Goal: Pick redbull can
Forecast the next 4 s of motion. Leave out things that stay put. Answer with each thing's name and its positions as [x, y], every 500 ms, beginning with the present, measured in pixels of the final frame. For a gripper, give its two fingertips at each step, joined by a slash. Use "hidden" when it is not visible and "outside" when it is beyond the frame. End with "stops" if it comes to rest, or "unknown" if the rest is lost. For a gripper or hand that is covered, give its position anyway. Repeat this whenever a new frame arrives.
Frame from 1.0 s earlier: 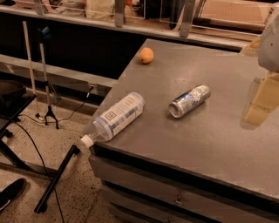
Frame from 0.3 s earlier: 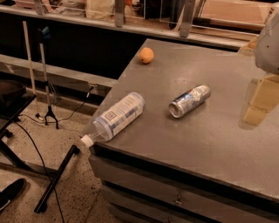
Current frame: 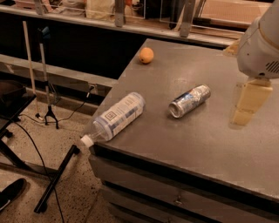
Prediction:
silver and blue Red Bull can: [190, 101] [190, 101] [190, 101] [190, 101] [190, 101] [194, 103] [201, 103] [207, 101] [214, 95]
robot gripper with yellow fingers: [237, 126]/[224, 53] [223, 128]/[202, 61] [213, 129]/[186, 71] [205, 130]/[176, 80] [198, 131]/[172, 85] [190, 126]/[177, 98] [192, 123]/[182, 100] [196, 120]/[188, 96] [203, 114]/[195, 89]

